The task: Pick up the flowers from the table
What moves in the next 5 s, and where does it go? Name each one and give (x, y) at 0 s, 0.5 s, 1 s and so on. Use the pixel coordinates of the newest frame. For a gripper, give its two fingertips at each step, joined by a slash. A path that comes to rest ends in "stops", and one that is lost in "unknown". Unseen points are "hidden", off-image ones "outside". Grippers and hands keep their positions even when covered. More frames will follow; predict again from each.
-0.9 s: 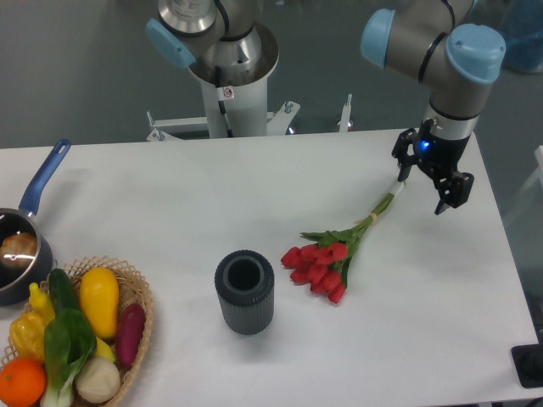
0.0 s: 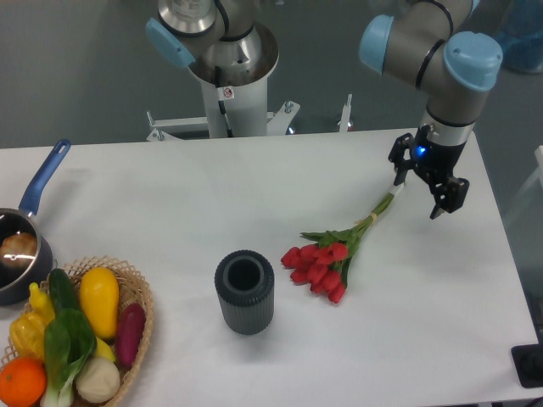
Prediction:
gripper: (432, 215)/(399, 184) (425, 215)/(392, 185) (406, 227)/(373, 198) (391, 228)/(359, 199) (380, 233)/(349, 204) (381, 235)/(350, 205) (382, 235)/(352, 206) (382, 235)/(352, 206) (379, 236)/(352, 208) (375, 233)/(352, 210) (374, 231)/(352, 208)

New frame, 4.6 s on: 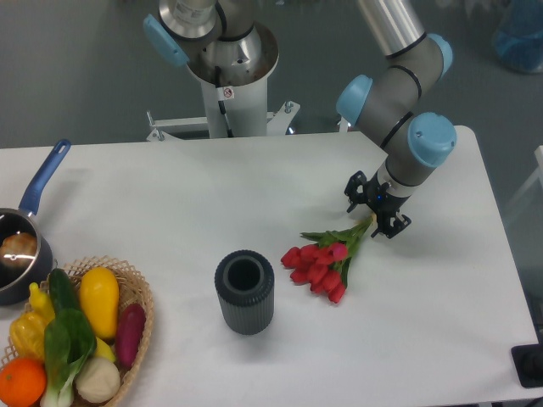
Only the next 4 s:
bunch of red tulips: (337, 248) (337, 248) (337, 248) (336, 248) (335, 246) (333, 245) (344, 247) (357, 249) (366, 248)
gripper: (373, 233)/(351, 210) (374, 230)/(352, 208) (369, 228)/(355, 213) (369, 226)/(358, 215) (369, 224)/(362, 217) (368, 224)/(362, 219) (385, 225)/(379, 219) (393, 228)/(386, 223) (407, 227)/(399, 222)

